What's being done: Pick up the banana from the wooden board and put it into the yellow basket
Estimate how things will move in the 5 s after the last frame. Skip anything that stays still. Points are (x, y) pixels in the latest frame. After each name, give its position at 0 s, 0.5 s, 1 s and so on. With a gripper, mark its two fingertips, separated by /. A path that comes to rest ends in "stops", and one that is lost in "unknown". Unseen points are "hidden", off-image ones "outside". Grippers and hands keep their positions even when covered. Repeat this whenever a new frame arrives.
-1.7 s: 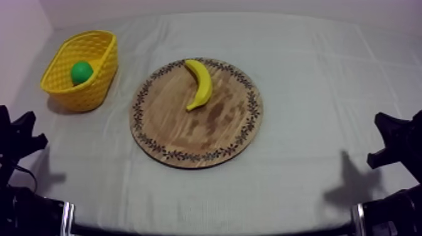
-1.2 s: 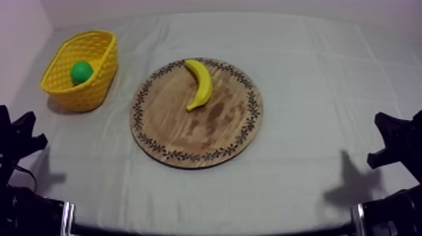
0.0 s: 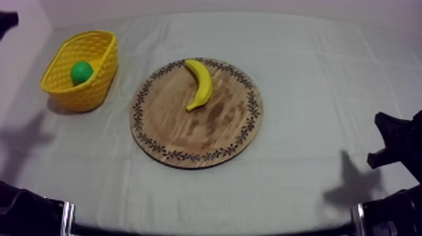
robot's left gripper: (13, 25)/(13, 25) outside outside outside outside (174, 5)/(174, 5) (158, 6)/(188, 7) (157, 33)/(192, 37) (165, 63)/(200, 66) (176, 74)/(209, 75) (182, 78)/(213, 80)

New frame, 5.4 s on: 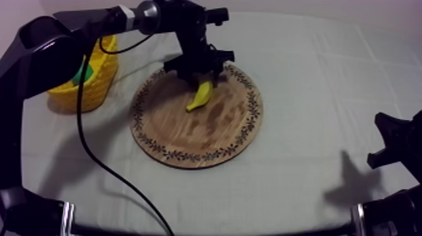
yellow banana: (202, 84) (196, 82) (175, 55) (107, 46) (81, 38) (54, 29) (49, 37) (60, 56) (63, 61) (75, 69) (80, 73)
robot's left gripper: (185, 78)/(209, 80) (189, 74)/(203, 75) (169, 46)/(184, 46) (106, 34)/(121, 33) (45, 27)/(59, 25) (38, 7)/(50, 6) (51, 30)/(63, 29) (62, 48)/(73, 46) (63, 51)/(75, 50) (54, 49)/(79, 47) (56, 36)/(68, 35)

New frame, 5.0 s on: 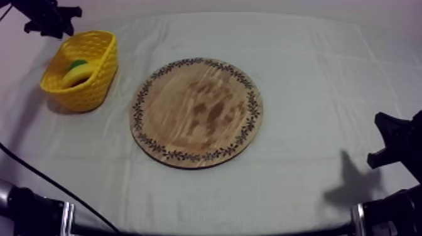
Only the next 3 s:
robot's left gripper: (56, 36)/(68, 35) (45, 25)/(45, 25) (5, 23)/(5, 23) outside (19, 107)/(19, 107) (30, 119)/(30, 119) (29, 118)/(29, 118)

